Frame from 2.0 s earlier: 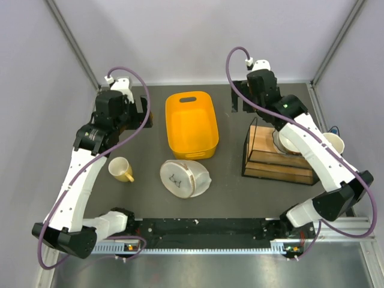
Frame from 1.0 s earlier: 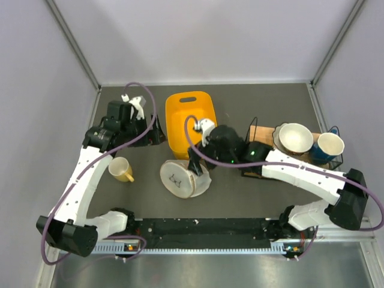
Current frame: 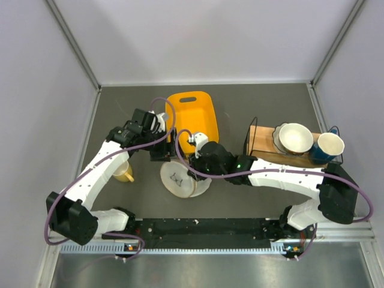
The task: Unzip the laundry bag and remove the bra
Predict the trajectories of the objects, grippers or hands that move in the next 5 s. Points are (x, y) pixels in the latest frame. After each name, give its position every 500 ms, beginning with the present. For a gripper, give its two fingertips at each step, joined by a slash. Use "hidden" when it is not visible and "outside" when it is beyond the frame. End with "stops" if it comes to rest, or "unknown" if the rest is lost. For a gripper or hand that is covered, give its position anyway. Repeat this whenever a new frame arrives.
robot's left gripper: (171, 160)/(185, 157) (175, 158)/(188, 155) (187, 153)/(195, 149) (190, 163)/(197, 157) (190, 164)/(196, 159) (189, 164)/(193, 162) (190, 164)/(194, 161) (190, 164)/(194, 161) (192, 163)/(197, 160) (191, 163)/(193, 162) (192, 161)/(192, 161)
robot's right gripper: (188, 173)/(191, 170) (191, 168)/(191, 168) (193, 169)/(194, 169) (194, 170)/(194, 169) (194, 170)/(194, 170) (194, 170)/(194, 170) (195, 170)/(195, 170) stops

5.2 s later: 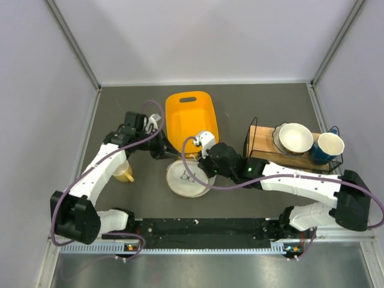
white mesh laundry bag: (190, 178) (195, 177) (197, 177) (197, 175) (196, 173) (196, 174) (195, 172) (193, 169) (191, 173) (188, 173) (192, 168)
robot's left gripper: (180, 155)/(180, 155) (173, 161)/(173, 161) (175, 161)/(175, 161) (175, 157)/(175, 157) (176, 150)/(176, 150) (177, 151)/(177, 151) (177, 151)/(177, 151) (176, 144)/(176, 144) (175, 147)/(175, 147) (175, 147)/(175, 147) (173, 144)/(173, 144)
robot's right gripper: (200, 163)/(200, 163) (204, 171)/(220, 161) (181, 160)/(189, 144) (188, 166)/(188, 166) (202, 158)/(202, 158) (189, 153)/(201, 138) (186, 158)/(187, 158) (204, 148)/(204, 148) (191, 155)/(204, 144) (183, 159)/(185, 154) (201, 149)/(201, 148)

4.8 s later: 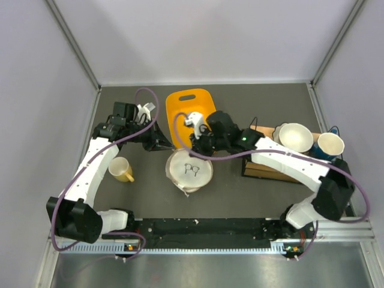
white mesh laundry bag: (189, 172) (199, 161) (192, 164) (188, 165) (185, 167) (182, 166) (179, 167) (179, 167) (183, 163) (184, 159) (181, 160)
orange plastic bin: (193, 122) (199, 116) stops
robot's left gripper: (174, 147)/(174, 147) (173, 147)/(173, 147) (168, 152)/(168, 152) (168, 152)/(168, 152) (168, 152)/(168, 152) (147, 148)/(164, 143) (154, 161)/(167, 159) (167, 164)/(180, 165) (169, 158)/(169, 158) (170, 144)/(170, 144) (165, 153)/(165, 153)
robot's right gripper: (191, 153)/(191, 153) (207, 145)/(208, 145) (198, 146)/(204, 146) (203, 158)/(214, 156) (203, 166)/(203, 166) (185, 159)/(185, 159) (176, 151)/(176, 151) (172, 150)/(172, 150) (172, 144)/(184, 144) (195, 134)/(203, 134) (188, 166)/(192, 164)

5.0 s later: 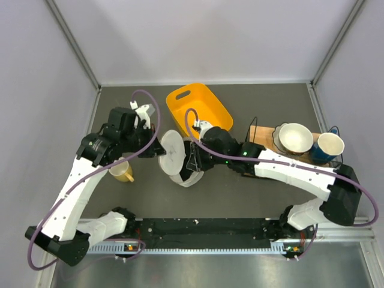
white mesh laundry bag: (181, 160) (179, 158) (178, 158) (178, 160) (178, 162) (179, 163) (179, 163) (177, 162) (174, 159) stops
black bra: (188, 162) (187, 161) (187, 158) (189, 153) (193, 119) (191, 106) (185, 116) (182, 124) (179, 122) (178, 108) (177, 109)
pink satin bra: hidden hidden hidden hidden (184, 155) (191, 150) (191, 157) (190, 162) (188, 161) (185, 158) (185, 162)
robot's left gripper: (165, 152)/(165, 152) (160, 149)/(160, 149) (156, 151)/(156, 151) (153, 153)/(153, 153) (154, 156)/(154, 156) (155, 159)/(155, 159) (157, 157)/(157, 157) (150, 147)/(150, 147) (153, 157)/(153, 157) stops
robot's right gripper: (188, 166)/(191, 164) (183, 157)/(194, 152) (189, 153)/(189, 153) (186, 146)/(186, 146) (192, 103)/(192, 103) (191, 83)/(191, 83) (177, 103)/(177, 103) (177, 112)/(177, 112) (173, 105)/(173, 105) (177, 92)/(177, 92) (167, 99)/(167, 99)

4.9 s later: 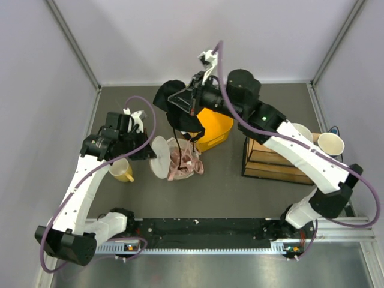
black bra: (178, 110) (170, 104) (175, 100) (175, 112) (181, 113) (185, 109) (194, 82) (187, 79) (197, 86) (196, 113) (196, 120)
pink satin bra: (185, 162) (185, 163) (185, 163) (186, 162) (188, 163) (191, 162) (196, 161) (196, 165) stops
robot's left gripper: (155, 156)/(155, 156) (156, 156)/(156, 156) (157, 156)/(157, 156) (159, 156)/(159, 156) (162, 156)/(162, 156) (164, 155)/(164, 155) (165, 150)/(165, 150) (163, 152)/(163, 152) (159, 151)/(159, 151) stops
robot's right gripper: (169, 98)/(169, 98) (161, 92)/(161, 92) (169, 87)/(169, 86) (169, 100)/(169, 100) (172, 104)/(173, 104) (176, 91)/(176, 91) (186, 61)/(186, 61) (182, 55)/(182, 55) (188, 63)/(188, 63) (187, 90)/(206, 85) (187, 143)/(203, 137)

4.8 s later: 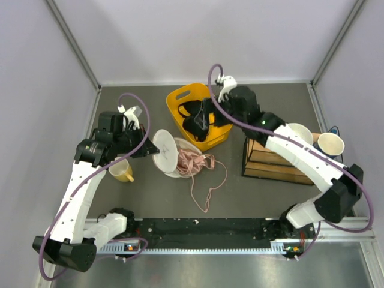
white mesh laundry bag: (178, 155) (178, 155) (177, 155) (177, 155) (178, 155) (178, 155) (165, 146) (138, 135) (119, 141) (115, 152) (115, 152)
pink satin bra: (194, 165) (194, 165) (197, 160) (200, 129) (200, 90) (196, 102) (190, 115) stops
robot's left gripper: (158, 151)/(158, 151) (158, 151)/(158, 151) (158, 151)/(158, 151) (158, 151)/(158, 151) (158, 153)/(158, 153) (158, 152)/(158, 152) (152, 148)/(152, 148) (123, 120)/(123, 120) (102, 134)/(120, 120) (103, 125)/(124, 114) (133, 125)/(154, 119)
robot's right gripper: (195, 119)/(212, 114) (181, 165)/(196, 158) (186, 163)/(187, 163) (198, 118)/(198, 118) (205, 63)/(205, 63) (189, 84)/(202, 80) (198, 90)/(218, 85) (212, 116)/(231, 112) (221, 118)/(243, 116) (227, 112)/(251, 111) (228, 108)/(252, 106)

